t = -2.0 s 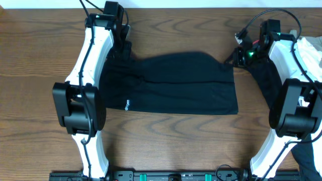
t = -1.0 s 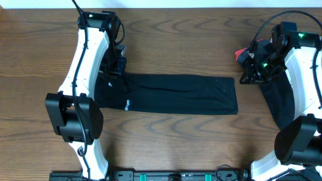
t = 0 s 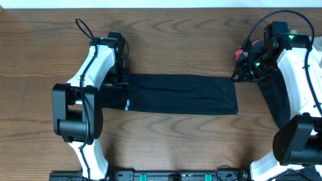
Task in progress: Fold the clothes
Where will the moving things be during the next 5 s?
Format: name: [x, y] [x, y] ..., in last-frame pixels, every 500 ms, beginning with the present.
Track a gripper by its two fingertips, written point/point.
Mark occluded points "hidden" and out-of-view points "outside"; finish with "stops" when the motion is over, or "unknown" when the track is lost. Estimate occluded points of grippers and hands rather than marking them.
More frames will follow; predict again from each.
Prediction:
black shirt with white logo: [165, 94] [157, 94] [157, 94] [159, 95] [160, 95] [158, 94] [157, 94] [157, 94] [152, 92] [149, 91] [149, 91]
robot's left gripper: [118, 89]/[118, 89] [94, 99]/[99, 98] [91, 97]/[100, 94] [118, 89]/[122, 89] [125, 108]/[126, 108] [105, 85]/[115, 83] [101, 76]/[112, 75] [107, 80]/[108, 80] [100, 71]/[101, 71] [91, 71]/[94, 70] [91, 71]/[94, 70]
robot's right gripper: [232, 79]/[242, 80] [232, 77]/[242, 78] [231, 75]/[243, 76] [232, 75]/[243, 76] [232, 76]/[242, 76] [229, 77]/[243, 79] [224, 92]/[236, 93] [224, 90]/[236, 92] [223, 90]/[236, 91] [227, 88]/[240, 91] [222, 92]/[229, 94]

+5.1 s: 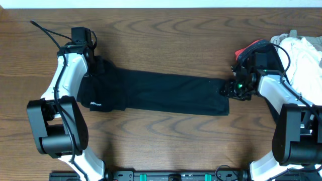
black shirt with white logo: [149, 91] [149, 91] [152, 91] [156, 90] [161, 90] stops
robot's left gripper: [91, 71]/[94, 70] [91, 71]/[94, 70] [91, 71]/[94, 70] [95, 75]/[101, 74] [100, 75]/[111, 73] [104, 70]/[113, 68] [115, 72]/[116, 72] [103, 67]/[104, 66] [100, 77]/[110, 74] [111, 77]/[119, 76] [111, 77]/[117, 76]
robot's right gripper: [220, 93]/[227, 94] [221, 96]/[221, 96] [230, 95]/[230, 95] [235, 94]/[235, 94] [240, 93]/[240, 93] [240, 93]/[240, 93] [241, 94]/[241, 94] [243, 96]/[243, 96] stops

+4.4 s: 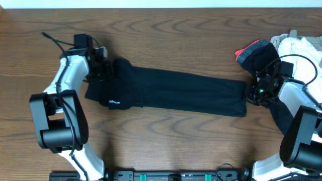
black shirt with white logo: [163, 89] [163, 89] [163, 89] [163, 89] [163, 88] [163, 88] [162, 88] [162, 88] [172, 88] [177, 87] [169, 88]
robot's left gripper: [108, 77]/[116, 75] [112, 77]/[118, 76] [112, 78]/[112, 78] [108, 68]/[108, 68] [97, 69]/[106, 69] [94, 75]/[109, 73] [72, 71]/[92, 64] [66, 77]/[87, 68] [67, 81]/[88, 72] stops
robot's right gripper: [243, 97]/[243, 97] [243, 97]/[243, 97] [243, 97]/[243, 97] [243, 97]/[243, 97] [243, 97]/[244, 97] [242, 94]/[254, 101] [229, 96]/[243, 100] [233, 100]/[233, 100] [257, 84]/[257, 84] [206, 73]/[206, 73] [167, 85]/[173, 84]

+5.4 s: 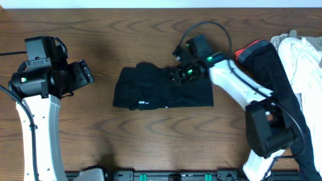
black shirt with white logo: [163, 88] [163, 88] [164, 88] [166, 89] [160, 89] [147, 86] [146, 86] [148, 86] [154, 88] [145, 88] [137, 90]
robot's left gripper: [68, 82]/[90, 73] [103, 90]/[118, 81] [123, 92]/[137, 84] [133, 91]/[135, 90] [118, 68]/[121, 68] [124, 68]/[134, 68] [105, 81]/[120, 78] [107, 88]/[119, 84] [126, 87]/[130, 86] [118, 82]/[120, 82] [128, 79]/[130, 79]
robot's right gripper: [169, 79]/[176, 78] [216, 72]/[224, 75] [220, 74]/[228, 77] [220, 74]/[228, 77] [220, 74]/[228, 77] [220, 75]/[228, 77] [220, 75]/[228, 78] [220, 77]/[228, 80] stops

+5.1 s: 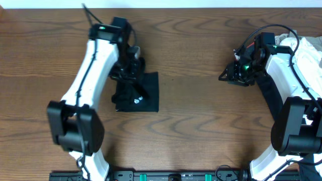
black shirt with white logo: [136, 90] [138, 89] [140, 89] [141, 90] [142, 91] [142, 91] [142, 91] [142, 91] [144, 91] [133, 83] [108, 72]
robot's left gripper: [131, 81]/[133, 82] [143, 84]/[154, 86] [121, 74]/[133, 74] [139, 93]/[143, 93] [138, 93]/[143, 92] [121, 86]/[127, 85] [122, 96]/[128, 95] [104, 91]/[125, 85] [114, 95]/[133, 89] [130, 86]/[132, 85] [77, 82]/[77, 80]
robot's right gripper: [220, 78]/[228, 81] [220, 78]/[228, 81] [213, 76]/[219, 77] [186, 69]/[190, 69] [179, 74]/[185, 74] [151, 91]/[152, 90] [150, 113]/[151, 113] [152, 101]/[157, 98] [171, 87]/[177, 84] stops

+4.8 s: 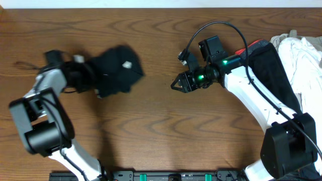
black shirt with white logo: [115, 70] [99, 75] [83, 79] [80, 80] stops
robot's left gripper: [95, 77]/[96, 76] [69, 92]/[69, 90] [66, 109]/[71, 87] [62, 79]/[79, 73] [85, 89]/[106, 94] [71, 91]/[103, 95] stops
robot's right gripper: [172, 87]/[178, 84] [173, 86]/[178, 85] [175, 87]/[182, 85] [188, 80]/[195, 79] [215, 64]/[226, 62] [245, 82]/[280, 75] [242, 102]/[275, 97] [246, 95]/[281, 90] [231, 113]/[258, 109] [223, 113]/[248, 108] [223, 113]/[248, 108]

